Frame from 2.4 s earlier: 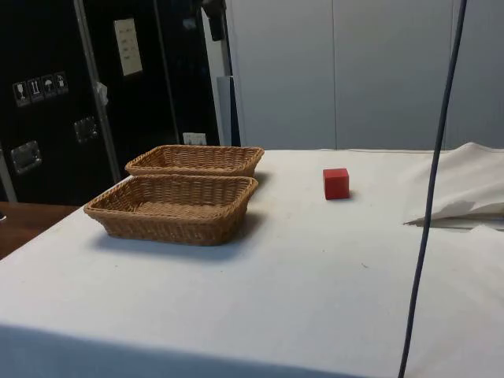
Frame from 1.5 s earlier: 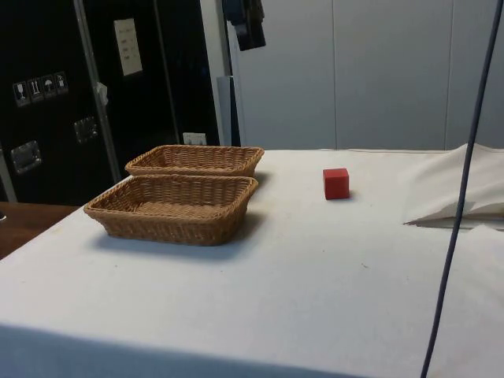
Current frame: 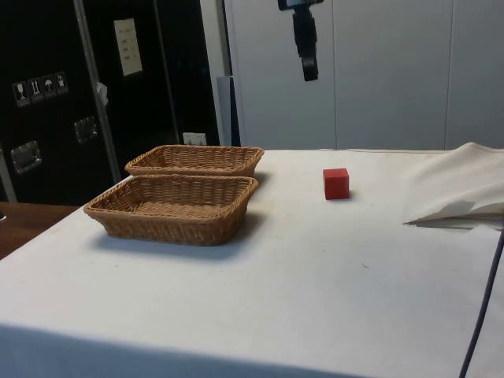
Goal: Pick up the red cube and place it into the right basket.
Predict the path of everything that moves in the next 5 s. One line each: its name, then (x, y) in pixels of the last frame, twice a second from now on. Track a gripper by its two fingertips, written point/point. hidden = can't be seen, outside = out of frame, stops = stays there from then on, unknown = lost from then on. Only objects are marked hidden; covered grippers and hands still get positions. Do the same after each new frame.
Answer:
black robot gripper: (311, 79)/(313, 74) (323, 98)/(323, 91) (334, 118)/(334, 109) (341, 135)/(340, 124) (341, 148)/(340, 137) (336, 162)/(337, 150) (335, 172)/(336, 160) (337, 181)/(338, 168) (336, 187)/(338, 173) (335, 190)/(337, 176) (337, 192)/(337, 181)

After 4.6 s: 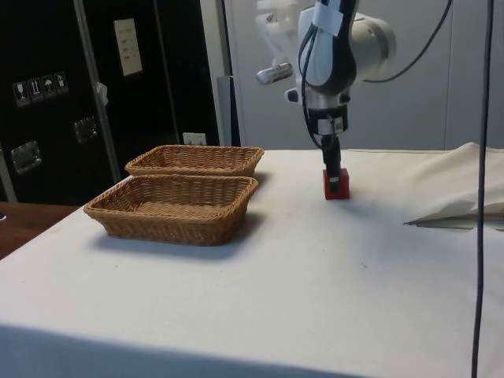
red cube: (336, 183) (336, 183) (332, 172) (317, 153) (298, 131) (281, 117) (261, 117) (249, 126) (237, 135) (225, 143) (217, 151)
black robot gripper: (335, 191)/(337, 176) (337, 192)/(337, 183) (332, 181)/(333, 172) (317, 161)/(318, 154) (298, 138)/(301, 132) (281, 124)/(284, 119) (260, 124)/(265, 120) (248, 134)/(253, 128) (235, 143)/(242, 137) (223, 152)/(231, 146) (214, 160)/(222, 153)

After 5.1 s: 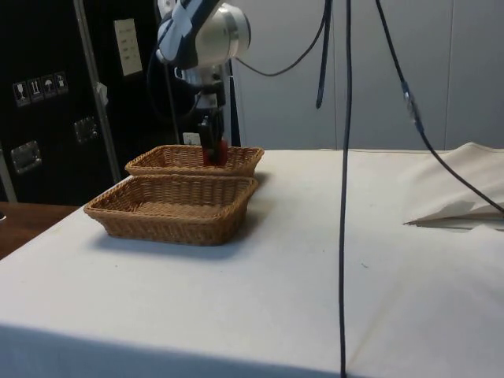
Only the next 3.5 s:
red cube: (215, 153) (211, 158) (209, 162) stops
black robot gripper: (212, 161)/(220, 154) (208, 167)/(217, 159) (205, 166)/(218, 155) (198, 155)/(213, 145) (191, 142)/(207, 133) (183, 129)/(201, 121) (182, 122)/(201, 116) (184, 118)/(202, 112)

